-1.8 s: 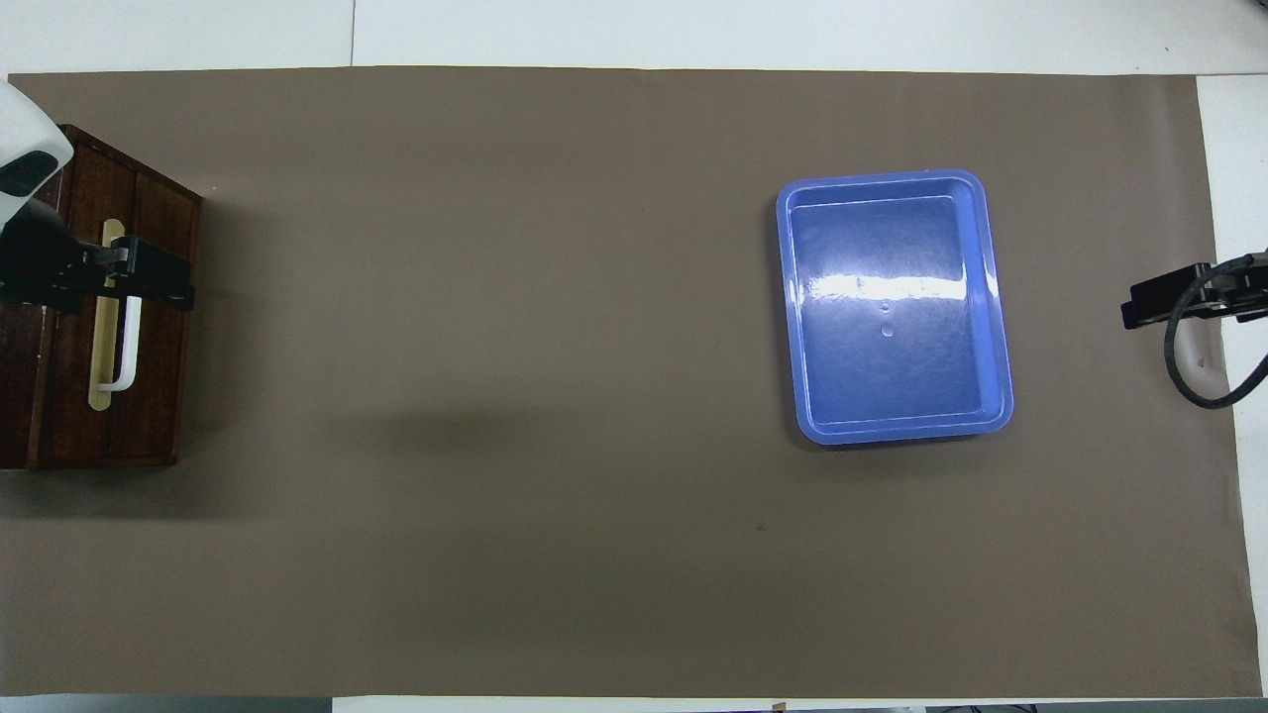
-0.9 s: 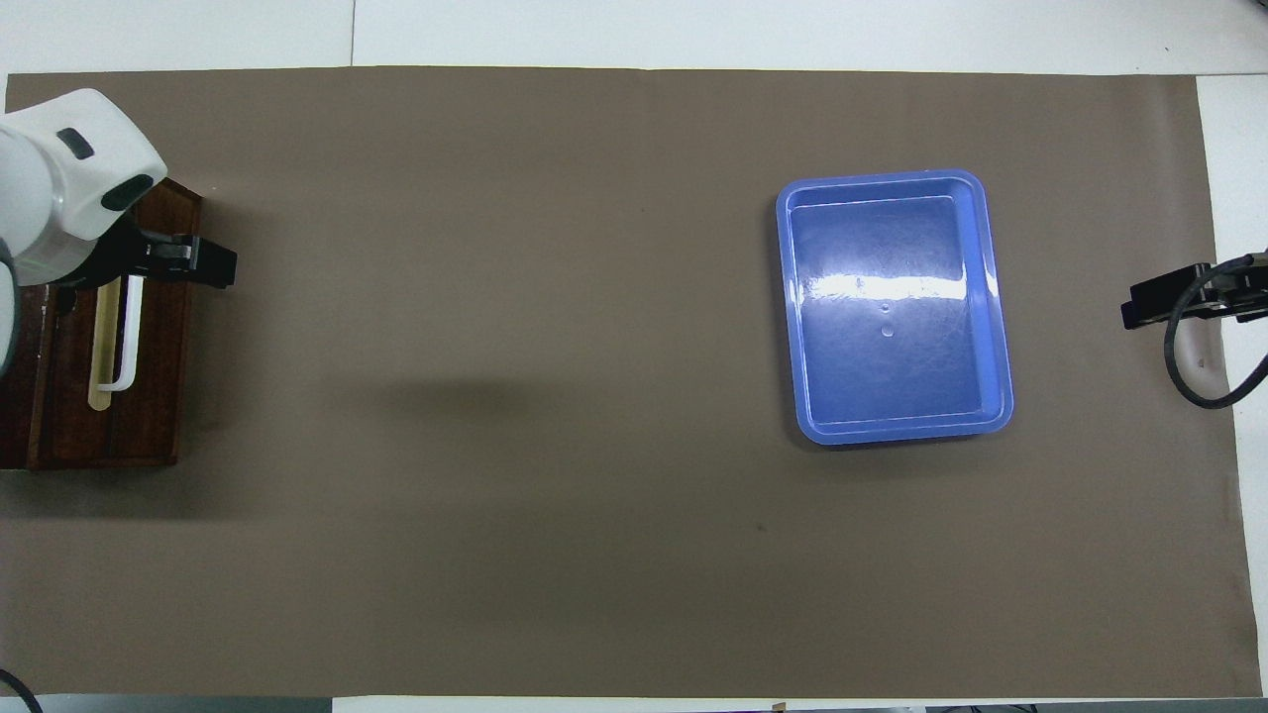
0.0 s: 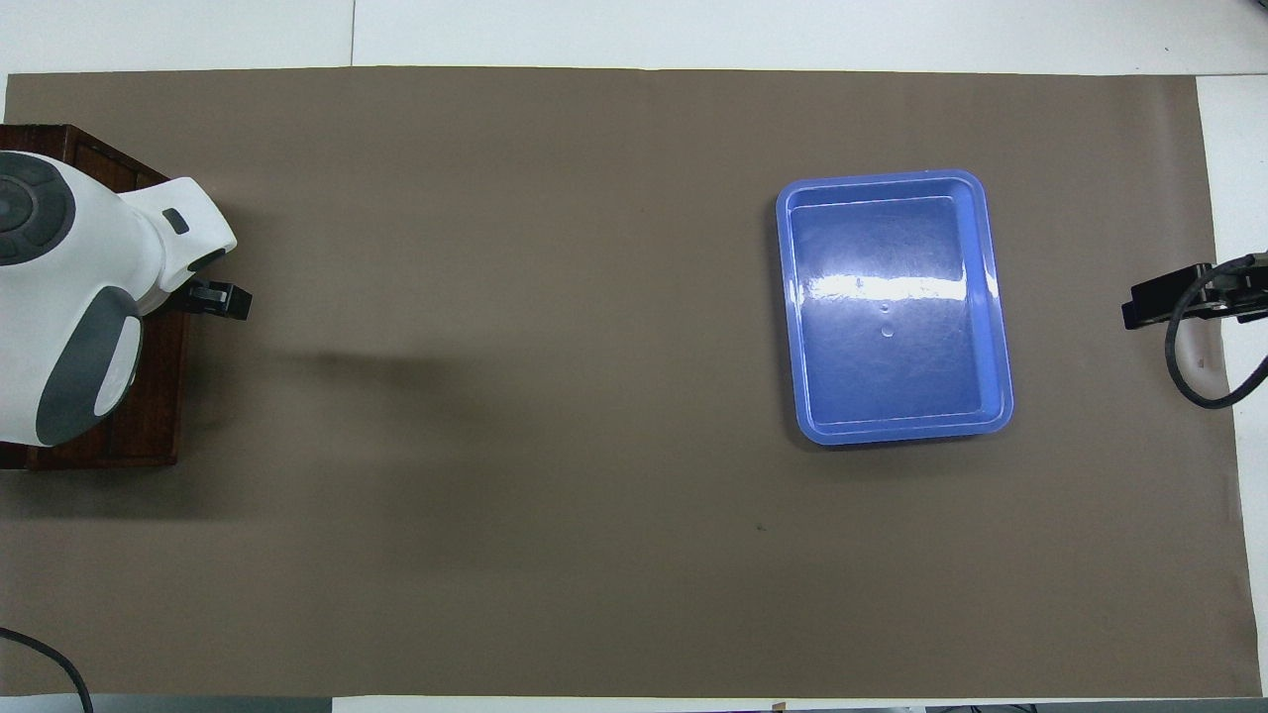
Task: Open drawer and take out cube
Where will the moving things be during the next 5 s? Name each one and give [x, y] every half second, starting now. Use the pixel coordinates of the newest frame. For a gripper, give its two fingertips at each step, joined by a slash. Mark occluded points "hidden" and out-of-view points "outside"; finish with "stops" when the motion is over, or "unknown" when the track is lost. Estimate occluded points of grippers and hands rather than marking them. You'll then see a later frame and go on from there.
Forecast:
wooden drawer with white handle: [32, 309] [32, 309] [51, 309] [107, 309] [154, 309] stops
robot's left gripper: [218, 303]/[124, 284] [207, 316]/[116, 299] [217, 319]/[128, 301] [303, 314]/[219, 298] [342, 323]/[259, 309] [343, 314]/[256, 306] [294, 246]/[202, 280] [144, 234]/[87, 313] [120, 284]/[93, 367] [130, 292]/[121, 374] [145, 303]/[143, 378]
robot's right gripper: [1239, 308]/[1133, 314] [1241, 308]/[1135, 314] [1241, 308]/[1135, 314] [1240, 309]/[1135, 315] [1239, 310]/[1133, 316] [1238, 310]/[1132, 316] [1238, 310]/[1132, 317] [1237, 310]/[1132, 317] [1236, 310]/[1131, 317] [1178, 347]/[1079, 332] [997, 385]/[928, 324]

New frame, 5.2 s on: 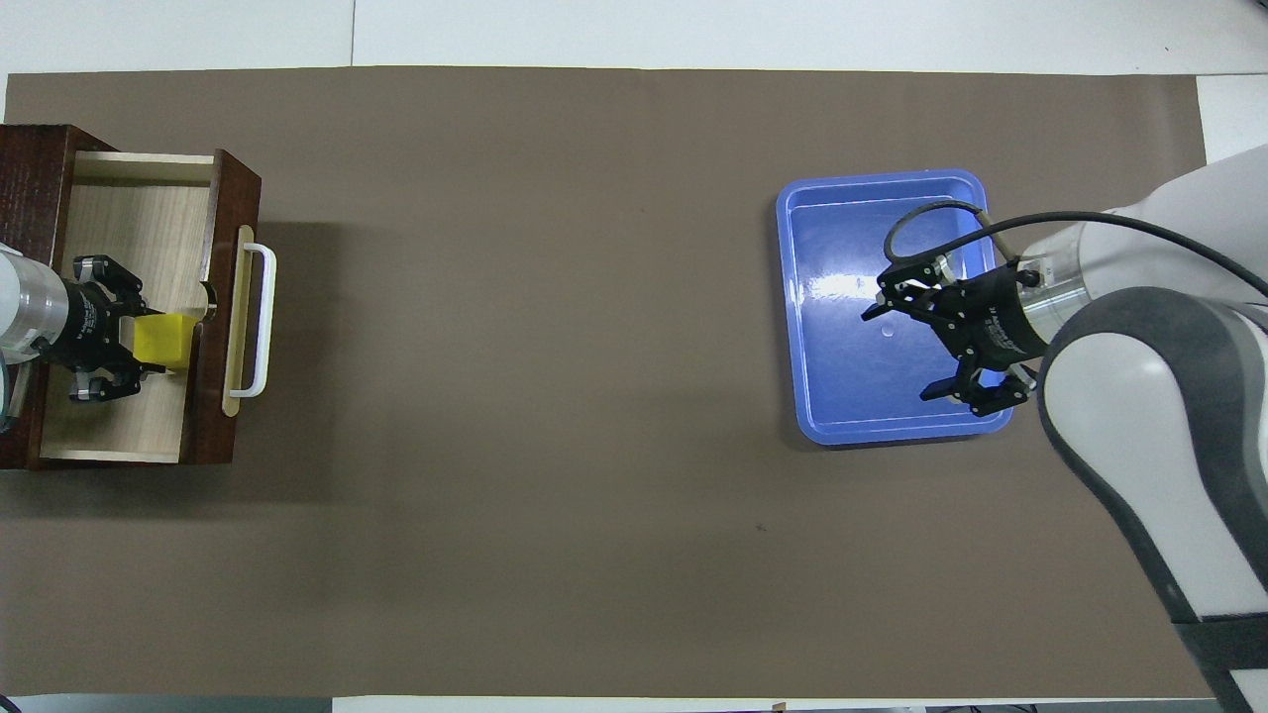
yellow cube: [162, 341] [166, 317] [392, 344] [520, 395] [551, 395] [554, 391] [553, 395] [553, 396] [553, 396] [555, 398] [564, 396]
robot's left gripper: [146, 315]/[146, 361] [126, 281]/[128, 334] [368, 324]/[376, 374] [505, 370]/[518, 419] [525, 371]/[539, 419] stops
robot's right gripper: [893, 386]/[844, 311] [749, 377]/[728, 293] [674, 406]/[659, 321] [622, 430]/[606, 351] [606, 444]/[587, 365] [597, 453]/[576, 374] [589, 443]/[569, 361] [573, 449]/[552, 366] [573, 449]/[551, 368] [565, 433]/[551, 375] [564, 427]/[553, 378]

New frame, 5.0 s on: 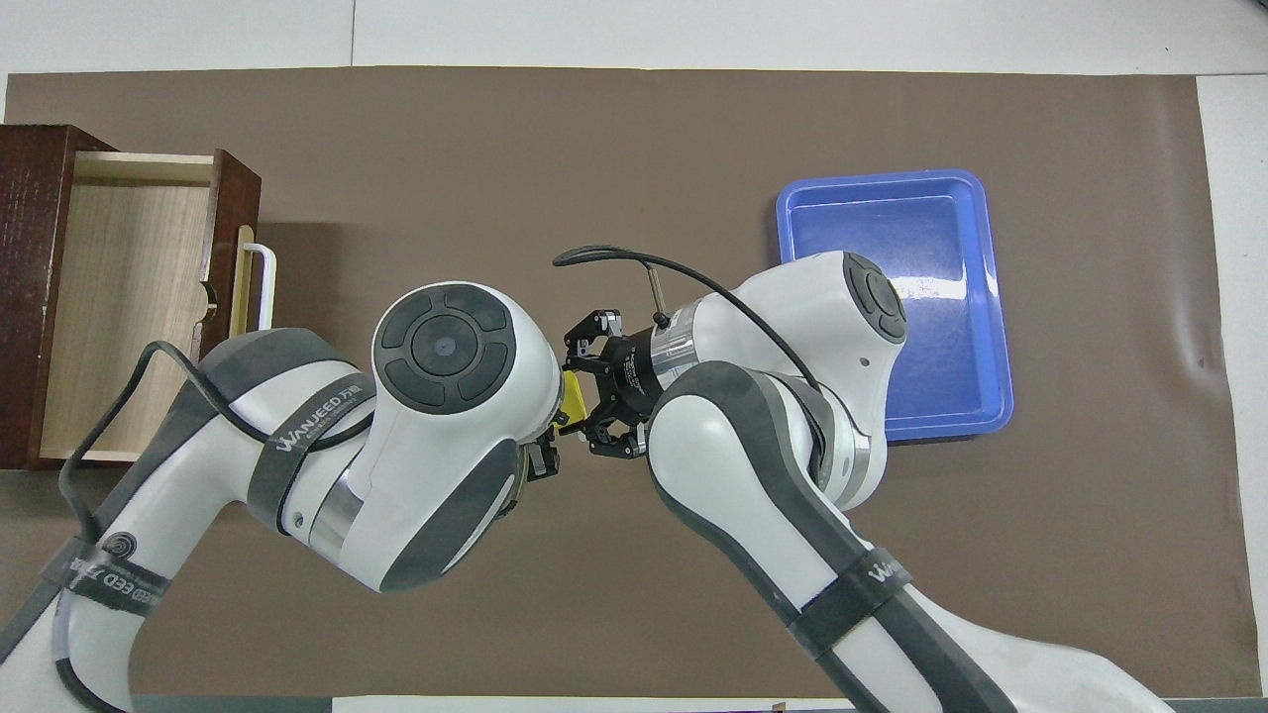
wooden drawer with white handle: [155, 309] [152, 310] [149, 310] [147, 311] [103, 311] [42, 311] stops
yellow cube: [557, 400] [644, 349] [732, 298] [818, 248] [860, 264] [852, 316] [852, 341] [854, 361] [856, 373] stops
robot's left gripper: [527, 381]/[540, 429] [489, 344]/[505, 418] [333, 282]/[332, 365] [225, 270]/[214, 351] [160, 269]/[139, 349] [103, 283]/[79, 363] [176, 273]/[132, 355] [205, 324]/[112, 374] [232, 359]/[130, 374] [219, 352]/[113, 363] [232, 343]/[129, 355]
robot's right gripper: [564, 427]/[553, 378] [565, 422]/[553, 374] [621, 370]/[614, 321] [805, 275]/[806, 228] [859, 290]/[858, 247] [847, 341]/[842, 301] [852, 385]/[845, 344] [852, 392]/[847, 352] [856, 399]/[850, 346] [870, 379]/[859, 305] [954, 328]/[915, 251]

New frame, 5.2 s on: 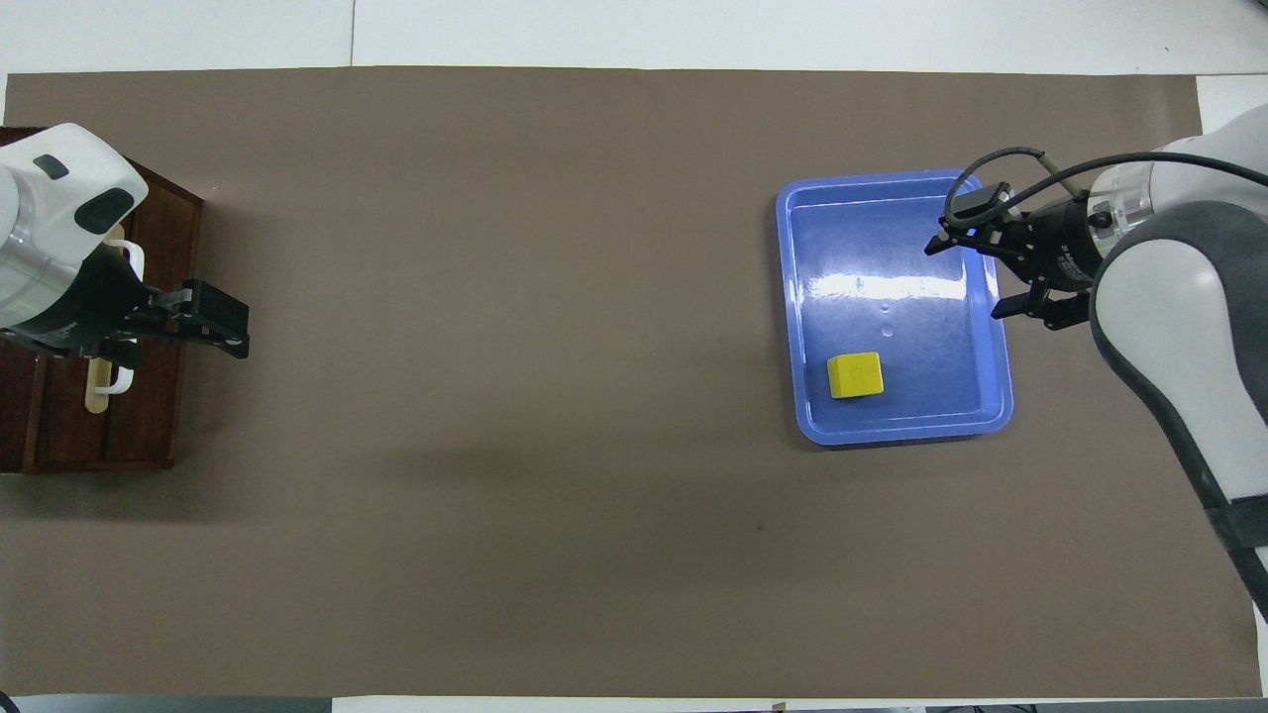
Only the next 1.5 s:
robot's left gripper: [236, 344]/[133, 355] [222, 334]/[119, 346] [209, 331]/[105, 343] [205, 330]/[100, 342]
robot's right gripper: [990, 306]/[930, 246] [1115, 303]/[1024, 289] [1243, 336]/[1131, 350] [1222, 324]/[1115, 336]

